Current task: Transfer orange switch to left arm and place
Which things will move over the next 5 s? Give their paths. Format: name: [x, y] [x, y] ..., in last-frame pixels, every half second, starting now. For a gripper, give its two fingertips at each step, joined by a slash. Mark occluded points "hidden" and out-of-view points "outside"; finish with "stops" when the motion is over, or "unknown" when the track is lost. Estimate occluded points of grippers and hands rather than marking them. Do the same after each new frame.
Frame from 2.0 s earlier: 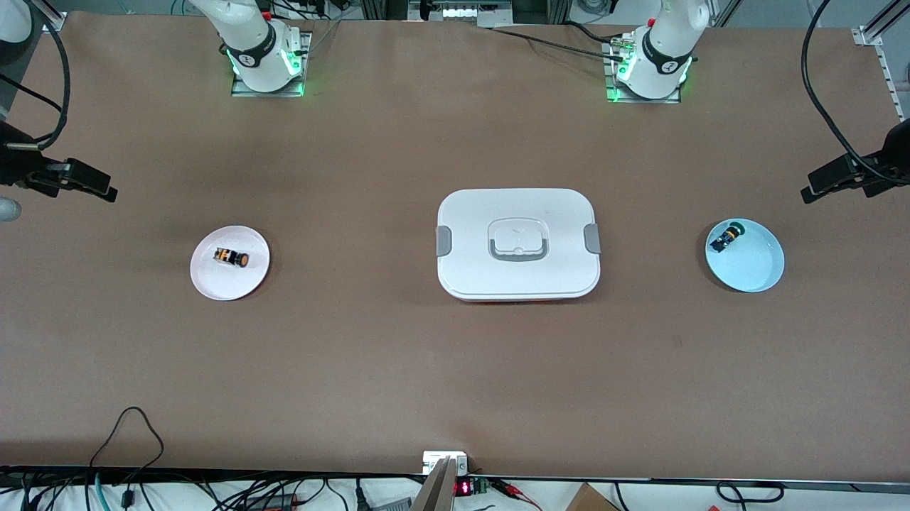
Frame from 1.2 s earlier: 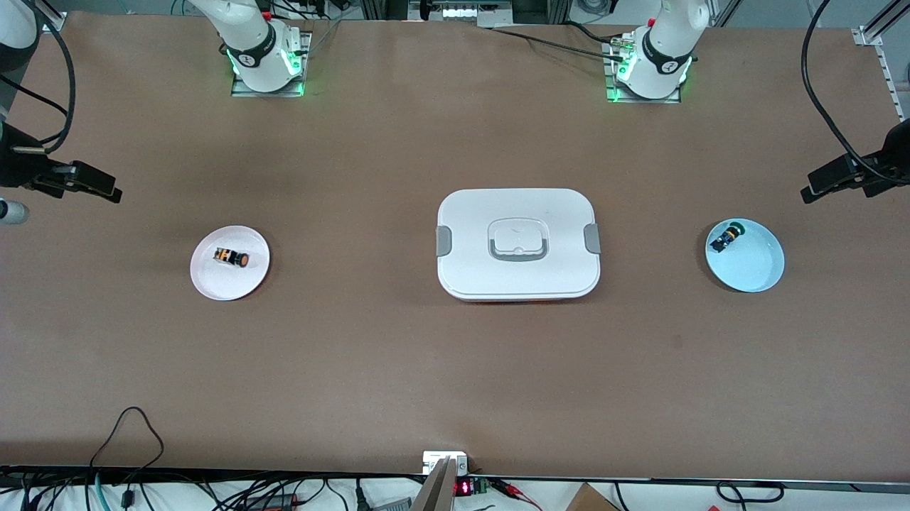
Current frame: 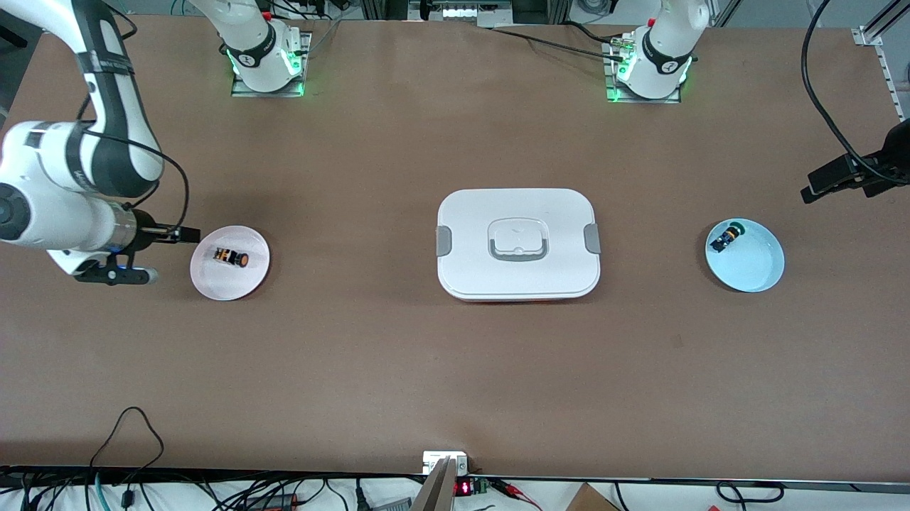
robot's right gripper: [153, 235]/[195, 237] [188, 245]/[226, 247] [205, 250]/[240, 251] [207, 254]/[243, 256] [212, 256]/[244, 266] [211, 247]/[238, 262] [207, 243]/[233, 262] [216, 240]/[239, 261] [227, 244]/[247, 268] [221, 249]/[239, 274] [221, 250]/[238, 276]

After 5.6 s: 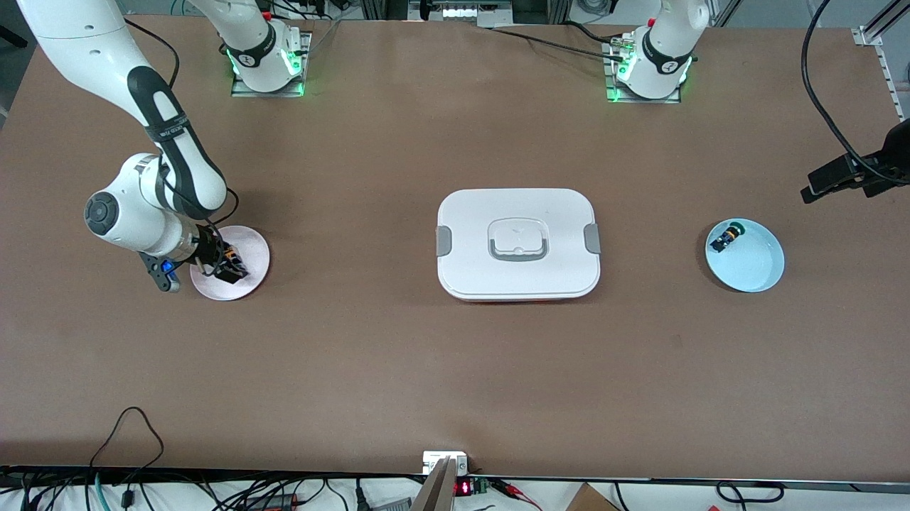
orange and black switch: [230, 263] [232, 263] [234, 263] [227, 260] [211, 251] [208, 244] [217, 234] [236, 228] [258, 228] [292, 219] [334, 208]
robot's left gripper: [806, 198]/[863, 192] [806, 198]/[863, 192] [806, 198]/[863, 192] [806, 198]/[863, 192] [806, 198]/[863, 192] [806, 198]/[863, 192] [806, 198]/[863, 192] [809, 199]/[866, 193] [799, 204]/[854, 199] [765, 196]/[810, 194] [733, 193]/[746, 194]
robot's right gripper: [225, 247]/[242, 274] [229, 251]/[243, 271] [229, 255]/[247, 270] [217, 253]/[241, 264] [188, 247]/[217, 254] [181, 250]/[213, 254] [183, 247]/[220, 243] [212, 245]/[249, 233] [251, 246]/[281, 220] [291, 239]/[310, 202] [344, 231]/[350, 186]

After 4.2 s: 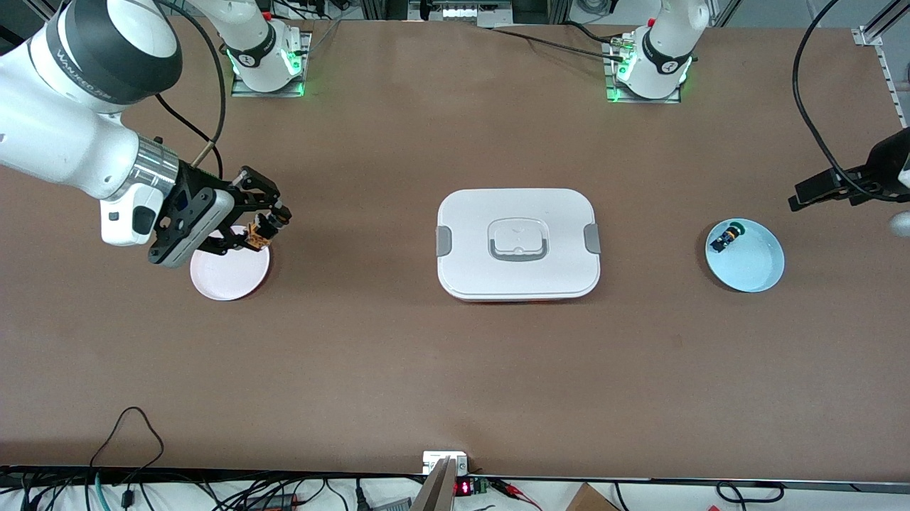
orange and black switch: [264, 227] [306, 216] [345, 204] [372, 195] [426, 197] [465, 197] [471, 195] [477, 193] [483, 191] [487, 190] [491, 189]
robot's left gripper: [792, 205]/[847, 200] [758, 191]/[791, 190] [719, 194]/[724, 195] [675, 187]/[668, 188] [575, 198]/[573, 202] [506, 204]/[509, 204] [481, 210]/[487, 209] [478, 209]/[483, 207] [466, 196]/[473, 195] [473, 188]/[480, 187] [483, 183]/[488, 183]
robot's right gripper: [260, 245]/[287, 216] [307, 238]/[321, 197] [353, 225]/[356, 180] [386, 216]/[385, 169] [443, 216]/[442, 171] [475, 220]/[478, 174] [484, 217]/[488, 170] [488, 214]/[491, 168] [491, 214]/[494, 168] [493, 213]/[497, 167] [498, 210]/[501, 165]

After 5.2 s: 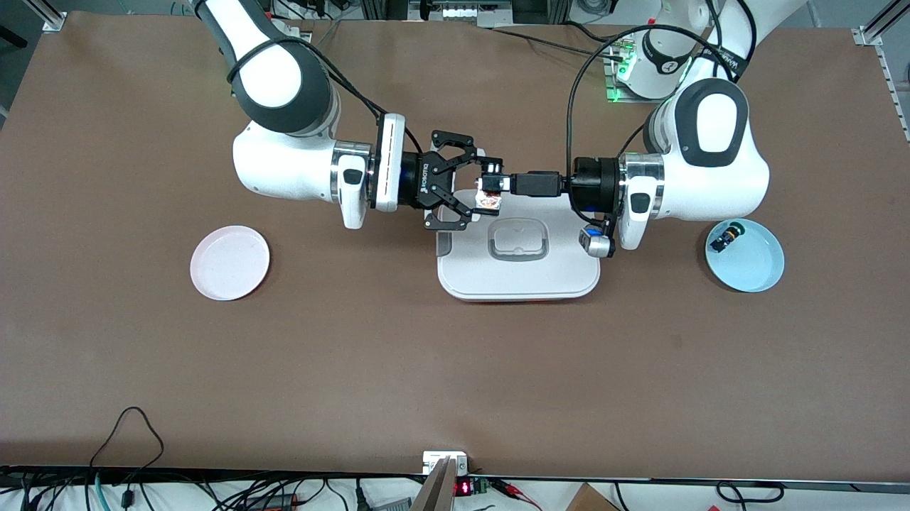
orange and black switch: [491, 189] [489, 189] [489, 189] [515, 195] [622, 201] [723, 216] [778, 238] [777, 250] [768, 256] stops
robot's left gripper: [482, 183]/[487, 183] [481, 184]/[483, 184] [481, 184]/[483, 184] [503, 191]/[505, 190] [611, 198]/[616, 198] [713, 212]/[726, 213] [774, 238]/[789, 238] [769, 246]/[783, 247] [761, 254]/[775, 254] stops
robot's right gripper: [498, 210]/[501, 165] [497, 211]/[501, 166] [497, 212]/[501, 164] [493, 217]/[498, 159] [443, 248]/[454, 193] [348, 272]/[366, 229] [309, 254]/[335, 234] [241, 216]/[278, 210] [135, 202]/[188, 196] [62, 194]/[116, 198] [61, 200]/[114, 203]

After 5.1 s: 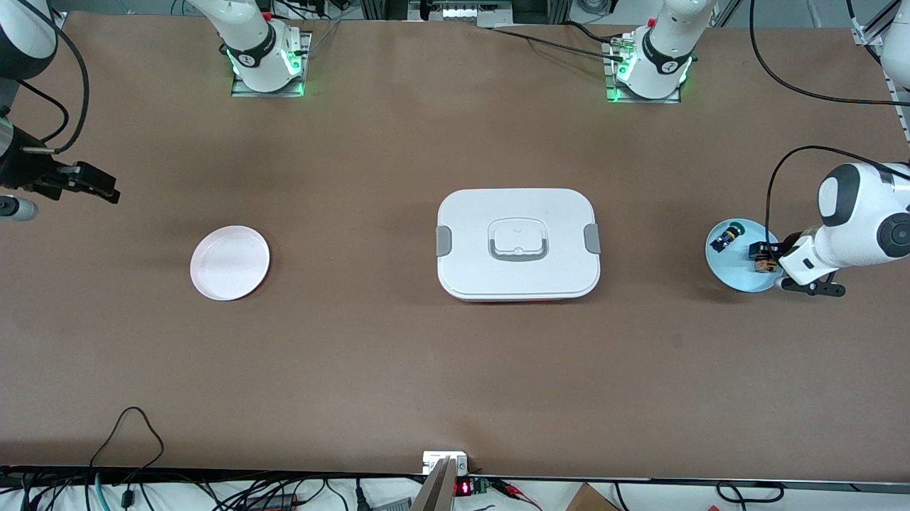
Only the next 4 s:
robot's left gripper: [753, 255]/[778, 257] [758, 258]/[797, 263] [797, 259]/[844, 262] [826, 237]/[880, 244] [815, 231]/[874, 241] [791, 221]/[850, 228] [775, 166]/[836, 169] [775, 170]/[834, 171] [782, 176]/[842, 176]

